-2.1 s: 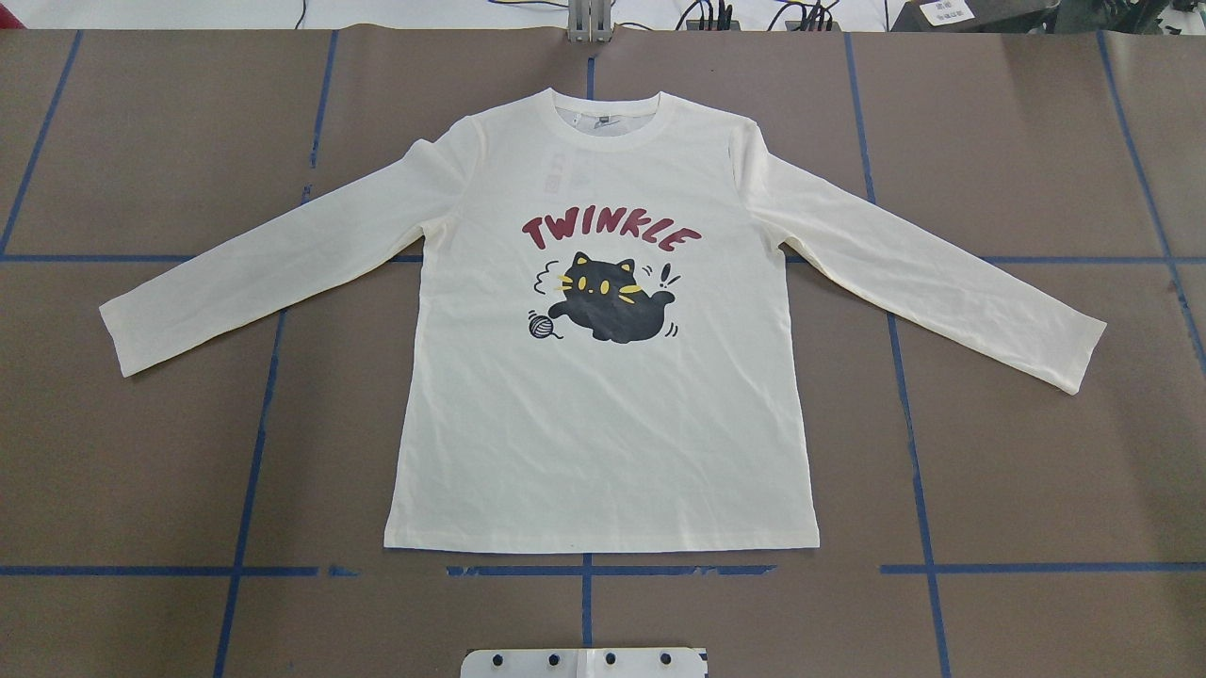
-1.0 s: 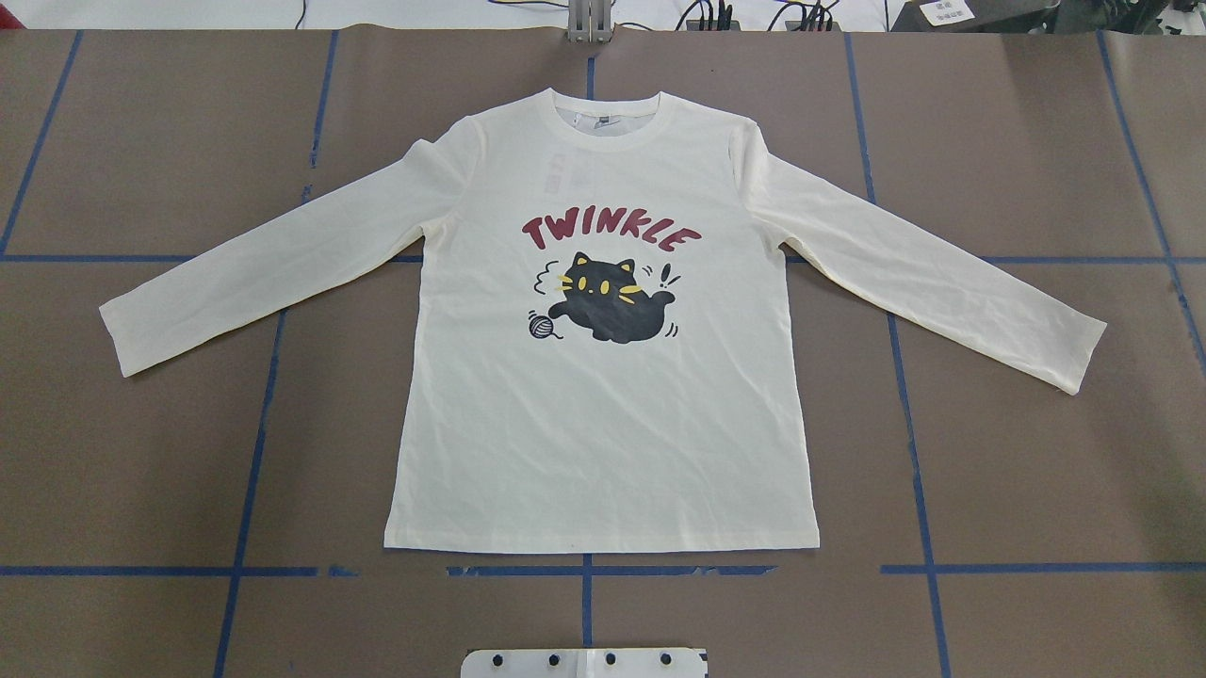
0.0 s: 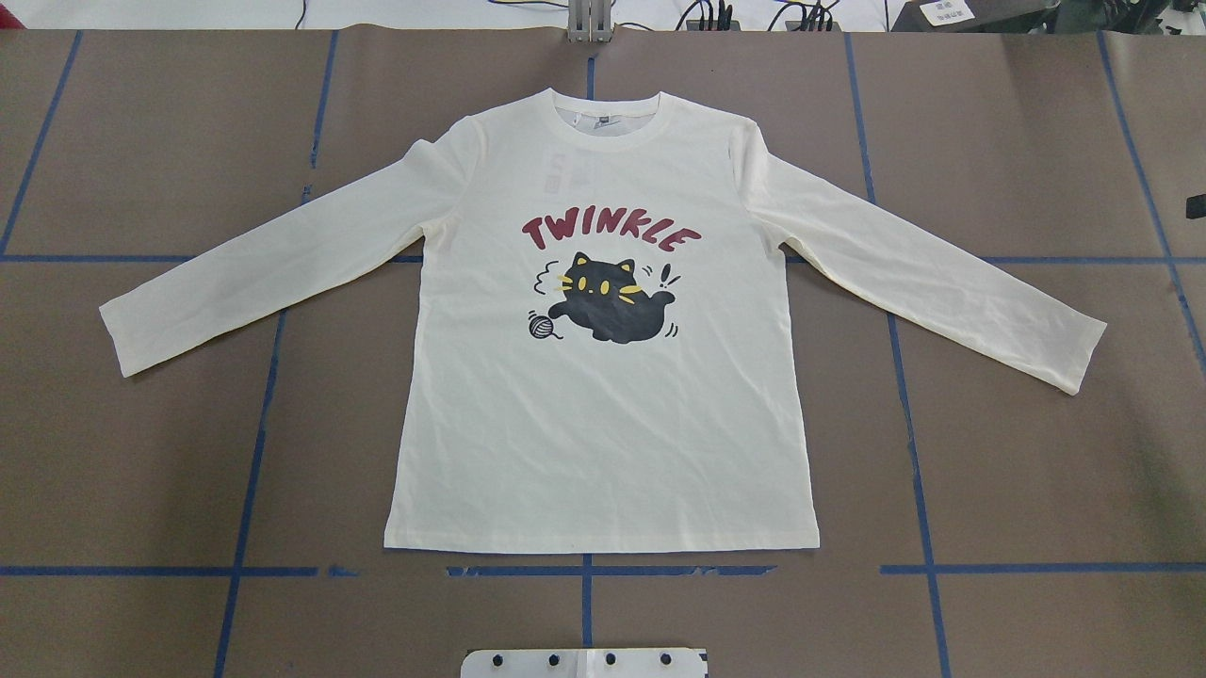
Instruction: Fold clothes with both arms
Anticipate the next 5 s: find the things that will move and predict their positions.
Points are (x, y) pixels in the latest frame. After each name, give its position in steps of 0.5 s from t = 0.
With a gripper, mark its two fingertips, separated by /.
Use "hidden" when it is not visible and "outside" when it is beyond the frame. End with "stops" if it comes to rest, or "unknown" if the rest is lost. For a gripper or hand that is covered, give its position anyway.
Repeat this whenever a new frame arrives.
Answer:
cream long-sleeve cat shirt: (601, 318) (601, 318) (601, 318) (601, 318) (600, 318) (600, 318) (590, 317) (573, 315) (563, 317) stops
robot's right gripper: (1188, 211)/outside (1115, 267)/(1159, 276) (1086, 306)/(1125, 310) (1082, 318)/(1111, 321) (1092, 321)/(1093, 321) (1067, 299)/(1067, 299) (1007, 220)/(1007, 220) (843, 93)/(844, 93) (641, 75)/(641, 75) (507, 124)/(507, 124) (437, 128)/(440, 129)

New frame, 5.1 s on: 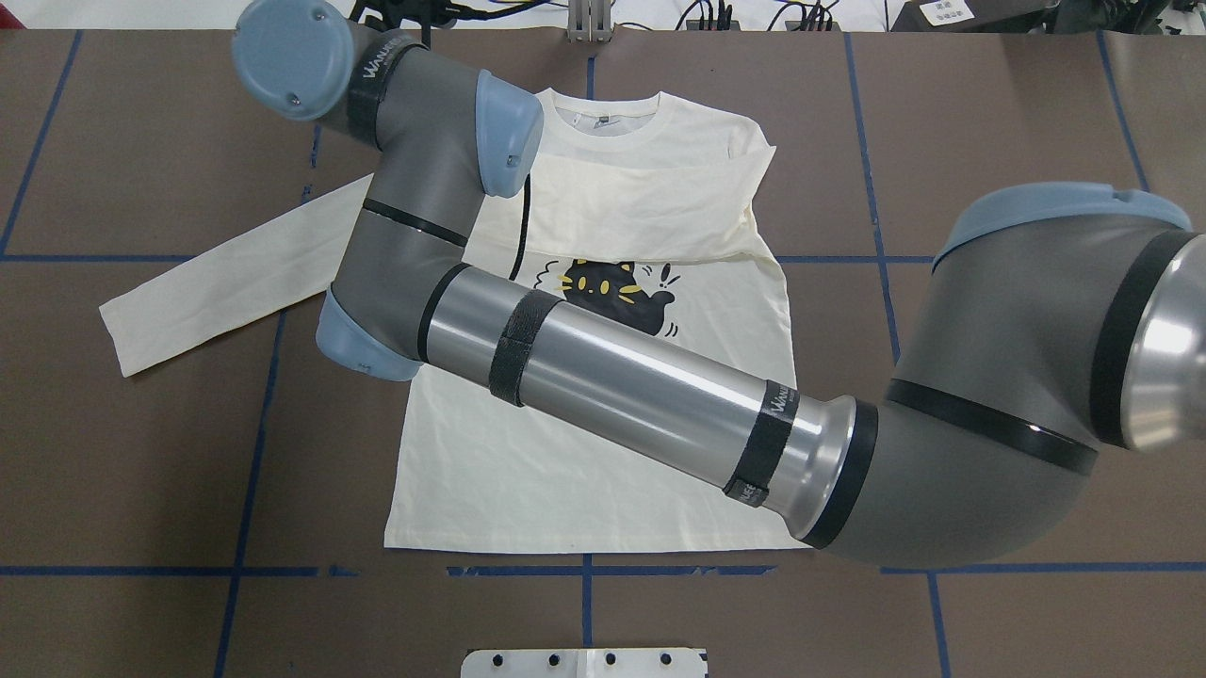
robot's left gripper: outside outside outside outside outside/(12, 264) (45, 308)/(97, 349) (79, 346)/(125, 386) (97, 351)/(131, 380) (104, 351)/(134, 377) (106, 353)/(135, 378) (115, 353)/(141, 376)
robot's right gripper: (433, 127)/(438, 129) (408, 115)/(434, 125) (476, 58)/(552, 78) (643, 47)/(721, 55) (864, 90)/(940, 85) (993, 141)/(1069, 130) (1002, 146)/(1079, 135) stops

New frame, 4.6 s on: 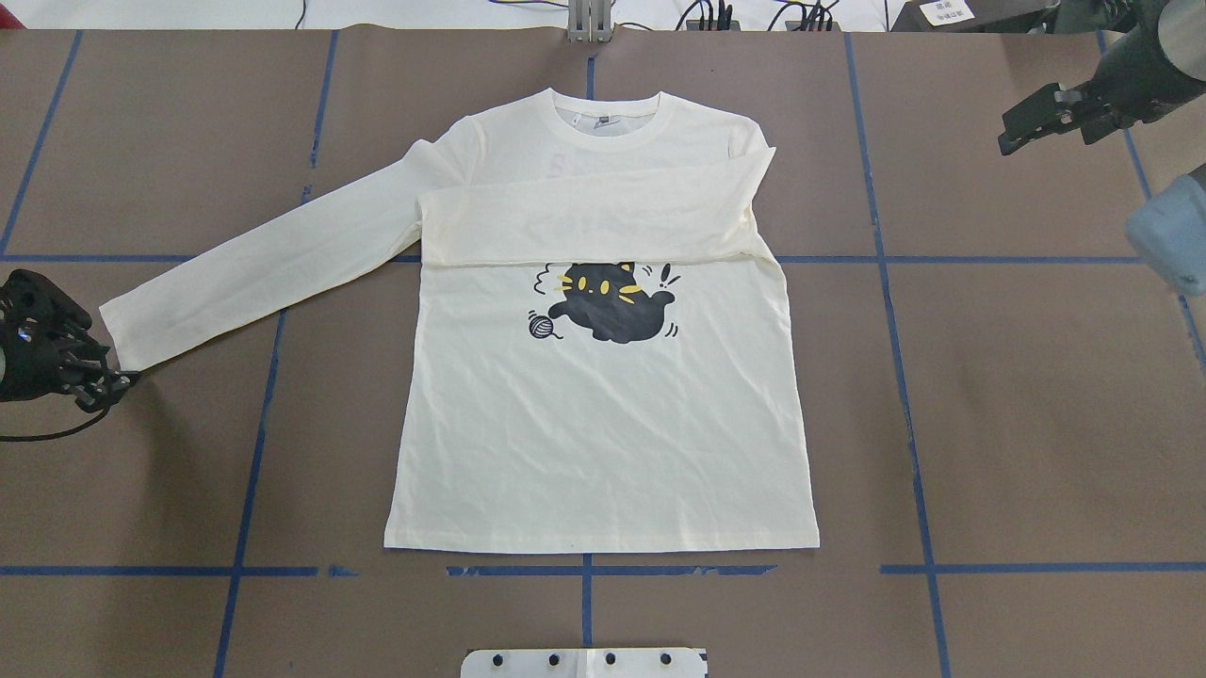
robot's left gripper: (108, 353)/(136, 378) (120, 356)/(140, 374) (136, 357)/(136, 357) (156, 340)/(156, 341) (120, 333)/(153, 363) (105, 337)/(145, 371) (110, 341)/(144, 370) (121, 346)/(141, 364) (137, 348)/(137, 349) (168, 273)/(169, 273) (253, 145)/(253, 145)
robot's right gripper: (1004, 147)/(1081, 136) (1003, 146)/(1081, 136) (1004, 145)/(1081, 135) (1008, 150)/(1086, 140) (1008, 151)/(1085, 141) (1008, 151)/(1085, 141) (1009, 151)/(1086, 141) (1009, 152)/(1087, 142) (1012, 158)/(1090, 148) (1041, 170)/(1119, 162) (1149, 192)/outside

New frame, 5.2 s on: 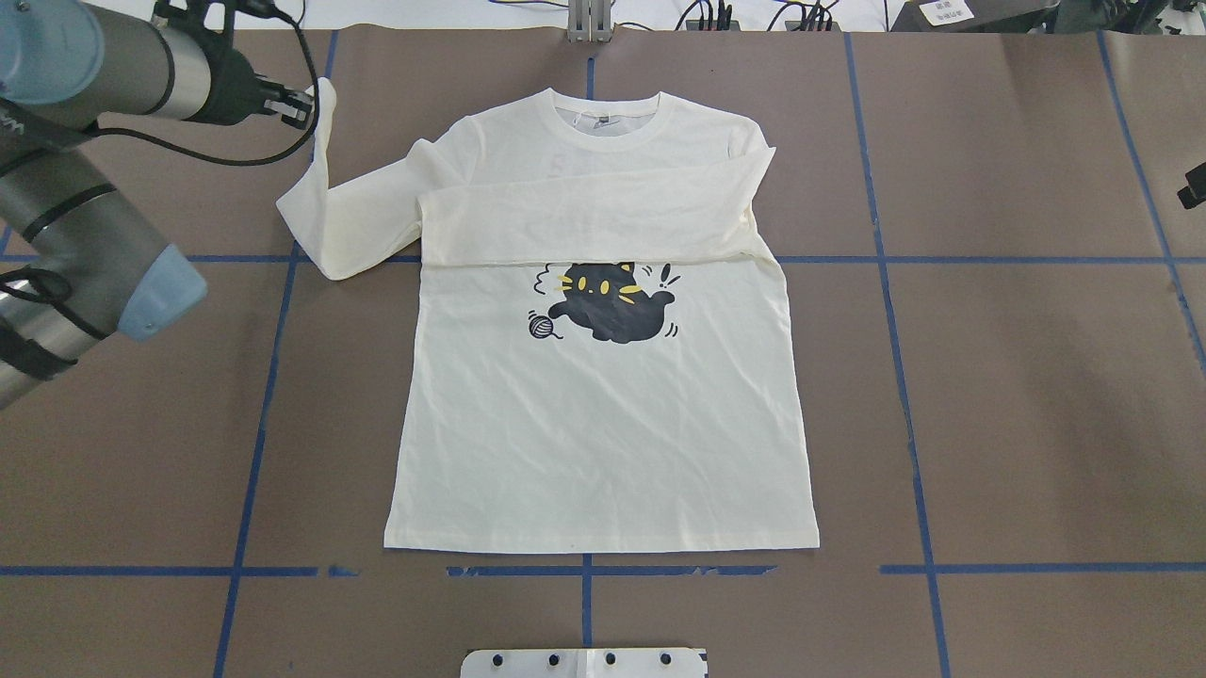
robot's left gripper: (312, 103)/(313, 104) (505, 54)/(505, 54) (666, 155)/(666, 155) (682, 198)/(702, 206) (646, 183)/(710, 207) (493, 134)/(554, 168) (323, 107)/(379, 149) (254, 127)/(308, 169) (240, 141)/(296, 179) stops
robot's right gripper: (1186, 200)/outside outside outside outside (1188, 181)/outside (1003, 151)/(1081, 144) (790, 186)/(864, 181) (658, 239)/(721, 232) (636, 269)/(681, 256) (657, 268)/(688, 254) (659, 278)/(683, 265)

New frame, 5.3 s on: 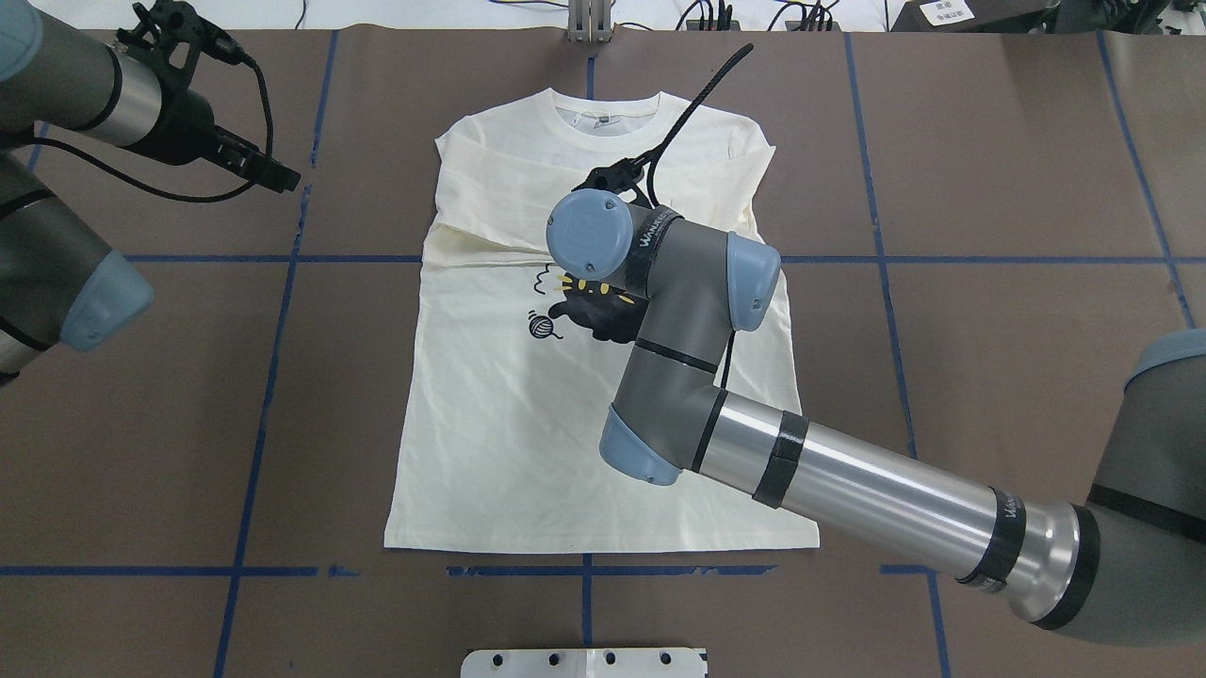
robot's right gripper: (668, 270)/(675, 266) (669, 263)/(670, 263) (658, 269)/(684, 255) (655, 265)/(679, 251) (667, 257)/(670, 255) (674, 252)/(675, 252) (723, 257)/(724, 257) (751, 268)/(761, 263) (723, 260)/(780, 234) (706, 245)/(771, 224) (703, 236)/(766, 216)

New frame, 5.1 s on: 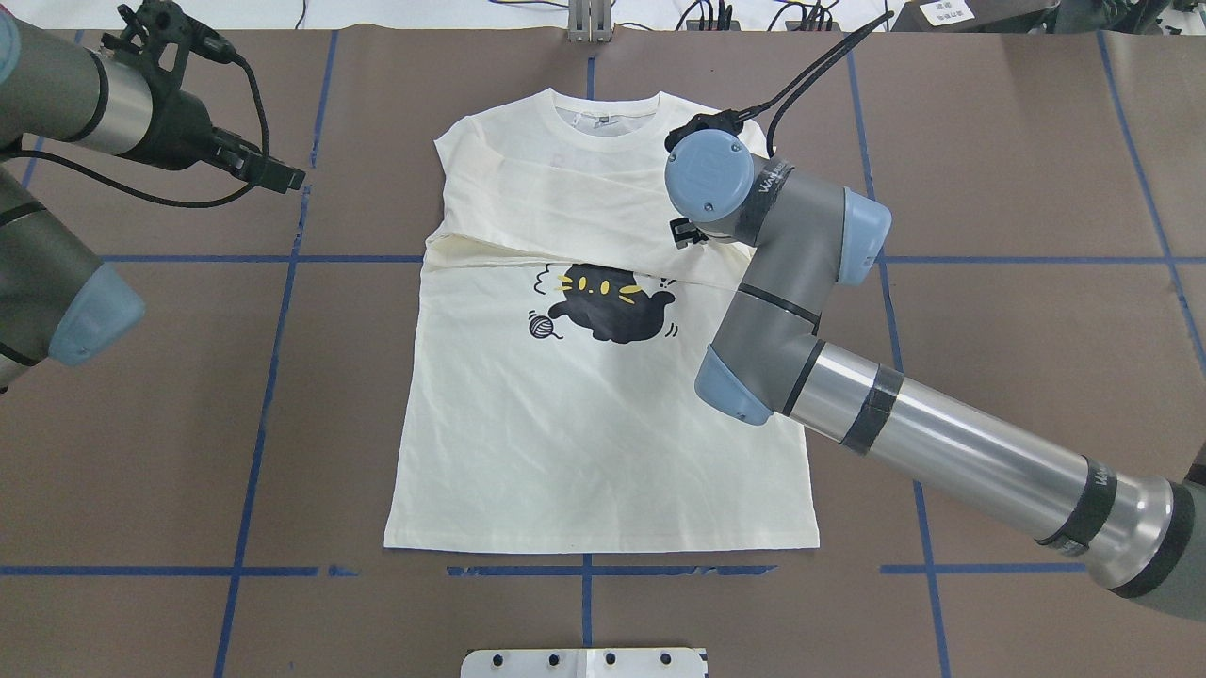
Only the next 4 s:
robot's left gripper: (242, 146)/(300, 180) (245, 144)/(302, 178) (245, 144)/(303, 178) (258, 160)/(317, 190) (294, 278)/(361, 289) (348, 444)/(412, 435) (394, 515)/(430, 504) (388, 520)/(423, 510) (384, 521)/(419, 512)
robot's right gripper: (705, 237)/(767, 216) (725, 230)/(786, 206) (751, 210)/(813, 182) (735, 212)/(804, 199) (741, 314)/(813, 327) (740, 430)/(807, 455) (739, 446)/(804, 474) stops

